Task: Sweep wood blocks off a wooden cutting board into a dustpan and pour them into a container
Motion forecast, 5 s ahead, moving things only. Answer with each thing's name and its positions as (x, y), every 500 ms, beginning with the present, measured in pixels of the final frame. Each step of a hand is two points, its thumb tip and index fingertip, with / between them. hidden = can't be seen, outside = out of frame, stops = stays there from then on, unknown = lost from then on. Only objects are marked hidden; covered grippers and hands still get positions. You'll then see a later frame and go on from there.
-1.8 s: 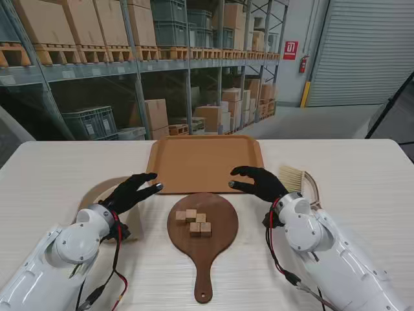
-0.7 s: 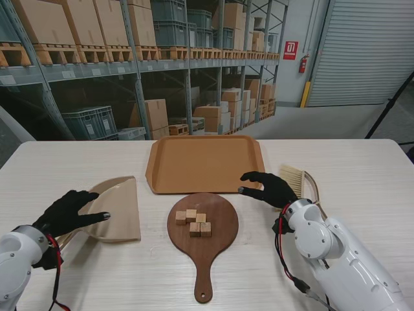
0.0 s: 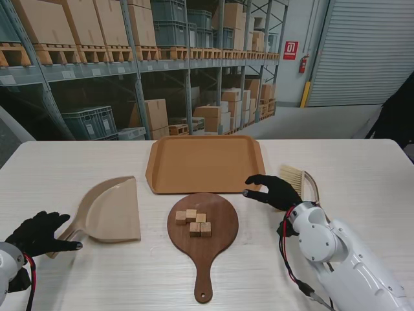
beige dustpan: (109, 212) (109, 212) (109, 212) (110, 210) (109, 208) (106, 208) (108, 213) (124, 229) (131, 229) (135, 229) (135, 229)
left hand: (82, 246)/(69, 217) (82, 244)/(67, 217) (87, 242)/(72, 219) (86, 231)/(73, 216) (84, 225)/(73, 214) (81, 226)/(68, 216) (78, 231)/(65, 220) (92, 246)/(82, 233) (101, 244)/(92, 231) (105, 244)/(96, 230) (105, 244)/(96, 231)
right hand: (243, 192)/(246, 182) (243, 194)/(246, 184) (243, 195)/(246, 185) (242, 196)/(245, 188) (242, 198)/(245, 190) (246, 199)/(249, 191) (254, 198)/(258, 191) (266, 192)/(272, 185) (285, 191)/(294, 182) (307, 203)/(322, 189) (320, 224)/(333, 208)

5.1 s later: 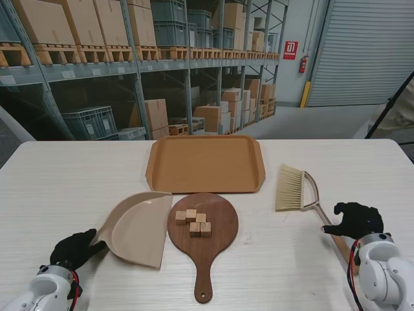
right hand: (322, 229)/(336, 212) (329, 243)/(338, 225) (337, 246)/(339, 228) (349, 246)/(346, 229) (342, 237)/(347, 220) (337, 235)/(348, 221) (336, 235)/(348, 225) (339, 236)/(346, 225) (338, 233)/(343, 223) (334, 230)/(341, 221) (331, 229)/(341, 223)

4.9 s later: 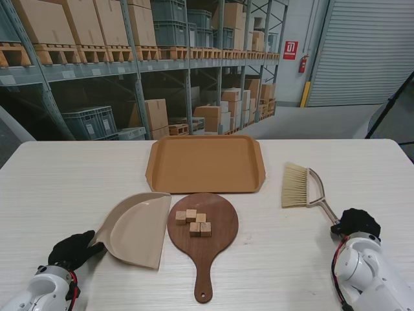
hand brush with wooden handle: (313, 201) (315, 203) (310, 208) (329, 173) (323, 170) (312, 174) (299, 175) (275, 197) (256, 216) (250, 226) (244, 231)
right hand: (331, 229)/(341, 222) (332, 233)/(343, 226) (334, 234)/(342, 224) (334, 215)/(337, 224) (327, 214)/(330, 227) (320, 217)/(324, 230) (311, 219)/(316, 233) (298, 233)/(306, 247) (288, 245)/(299, 259) (283, 250)/(295, 263) (275, 252)/(288, 265)

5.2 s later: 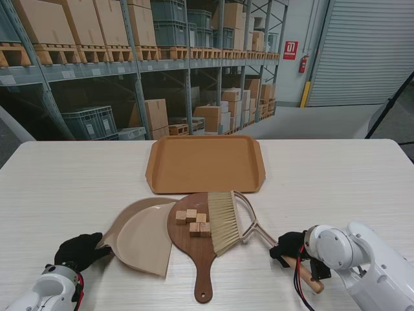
hand brush with wooden handle: (242, 231) (235, 229) (231, 227) (228, 229) (221, 233) (202, 236) (204, 231) (239, 208) (271, 197) (299, 196) (304, 202)
small wood block: (180, 217) (177, 217) (171, 217) (168, 217) (163, 216) (151, 211) stops
small wood block: (191, 215) (188, 215) (182, 216) (179, 216) (174, 216) (160, 218) (149, 222) stops
small wood block: (201, 219) (197, 220) (191, 221) (187, 222) (182, 223) (162, 230) (152, 235) stops
small wood block: (195, 229) (188, 230) (182, 232) (178, 233) (172, 235) (148, 239) (140, 238) stops
small wood block: (205, 229) (198, 230) (193, 232) (188, 233) (183, 235) (163, 243) (151, 246) stops
right hand: (271, 251)/(284, 266) (261, 251)/(273, 265) (257, 248)/(270, 262) (255, 251)/(268, 265) (248, 256)/(262, 269) (235, 255)/(249, 267) (238, 249)/(252, 262) (263, 232)/(276, 247) (288, 224)/(300, 239) (310, 224)/(322, 238) (317, 231)/(327, 242)

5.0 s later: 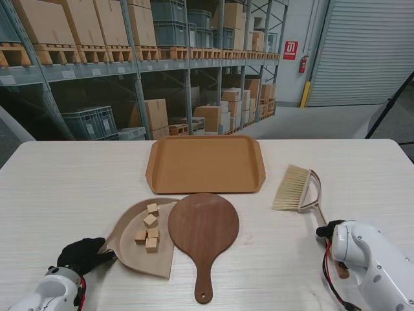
hand brush with wooden handle: (304, 202) (312, 198) (311, 199) (309, 199) (307, 201) stops
right hand: (317, 231)/(327, 242) (320, 226)/(332, 236) (318, 225)/(331, 235) (316, 225)/(331, 234) (316, 227)/(331, 233) (312, 234)/(330, 227) (309, 236)/(329, 223) (308, 228)/(328, 216) (302, 216)/(320, 207) (269, 197)/(282, 190) (242, 186)/(249, 176)

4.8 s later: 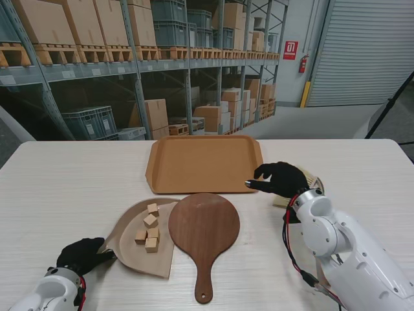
beige dustpan: (142, 236) (140, 238) (131, 239) (124, 235) (123, 224) (129, 198) (138, 176) (148, 169) (151, 167) (149, 168) (145, 168)
small wood block: (153, 210) (150, 210) (140, 212) (132, 208) (130, 198) (138, 173) (147, 155) (159, 152) (159, 151) (166, 153) (176, 156)
small wood block: (150, 222) (148, 222) (138, 224) (130, 220) (129, 209) (136, 184) (145, 165) (157, 160) (164, 157) (174, 158) (184, 161)
small wood block: (153, 234) (150, 236) (141, 236) (134, 232) (133, 221) (139, 196) (148, 175) (158, 169) (163, 165) (182, 167) (190, 168)
small wood block: (140, 237) (138, 238) (128, 240) (121, 237) (120, 226) (127, 199) (136, 178) (146, 170) (151, 167) (166, 164) (179, 168)
small wood block: (151, 245) (149, 246) (140, 247) (133, 242) (132, 232) (138, 206) (146, 184) (155, 176) (158, 172) (178, 175) (187, 179)
left hand: (114, 254)/(104, 239) (111, 255)/(101, 240) (101, 257)/(90, 244) (94, 255)/(81, 243) (93, 244)/(79, 233) (100, 214)/(88, 202) (111, 189)/(100, 178) (123, 176)/(113, 164) (125, 172)/(116, 159) (123, 170)/(115, 157) (119, 169)/(111, 155)
right hand: (246, 183)/(255, 176) (235, 189)/(238, 178) (234, 192)/(237, 184) (235, 193)/(239, 187) (233, 194)/(237, 189) (230, 199)/(233, 194) stops

